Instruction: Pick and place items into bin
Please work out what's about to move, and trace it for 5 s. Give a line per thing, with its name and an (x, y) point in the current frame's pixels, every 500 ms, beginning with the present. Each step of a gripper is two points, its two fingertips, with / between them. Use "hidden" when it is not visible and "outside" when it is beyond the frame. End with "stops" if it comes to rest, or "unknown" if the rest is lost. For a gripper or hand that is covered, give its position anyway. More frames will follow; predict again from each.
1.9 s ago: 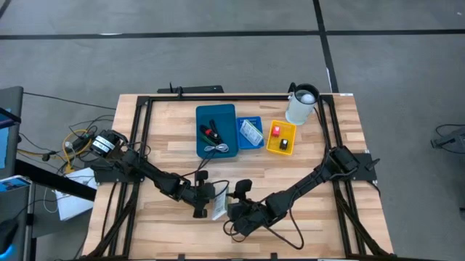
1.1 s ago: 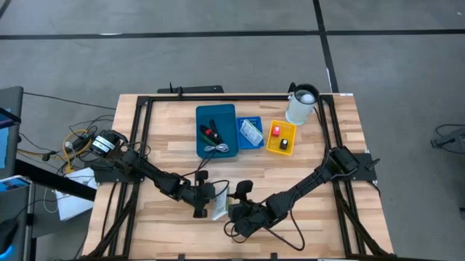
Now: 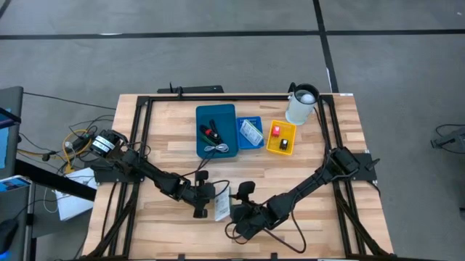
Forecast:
white and green packet: (224, 204) (224, 204) (222, 206) (220, 205) (232, 196) (246, 181) (247, 145) (247, 133) stops
robot's right gripper: (229, 204)/(230, 195) (229, 203)/(229, 194) (228, 209)/(227, 200) (224, 207)/(224, 204) (230, 209)/(230, 207) (250, 186)/(251, 185) (256, 145)/(257, 144) (247, 132)/(248, 131) (250, 133)/(251, 132) (248, 135)/(250, 132) (253, 140)/(257, 133)

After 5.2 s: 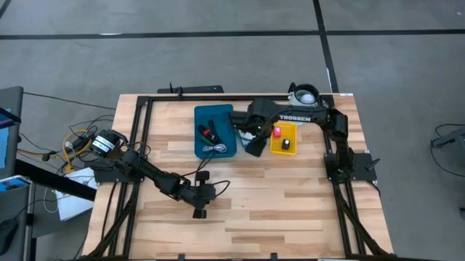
robot's left gripper: (215, 196)/(215, 196) (220, 207)/(220, 207) (202, 195)/(202, 195) (189, 183)/(189, 183) (189, 183)/(189, 183) (176, 194)/(176, 194) (173, 189)/(173, 189) (170, 187)/(170, 187) (171, 186)/(171, 186) (179, 180)/(179, 180) (182, 174)/(182, 174)
robot's right gripper: (262, 144)/(265, 137) (260, 159)/(261, 151) (270, 167)/(267, 157) (295, 157)/(293, 148) (293, 164)/(291, 157) (291, 170)/(289, 162) stops

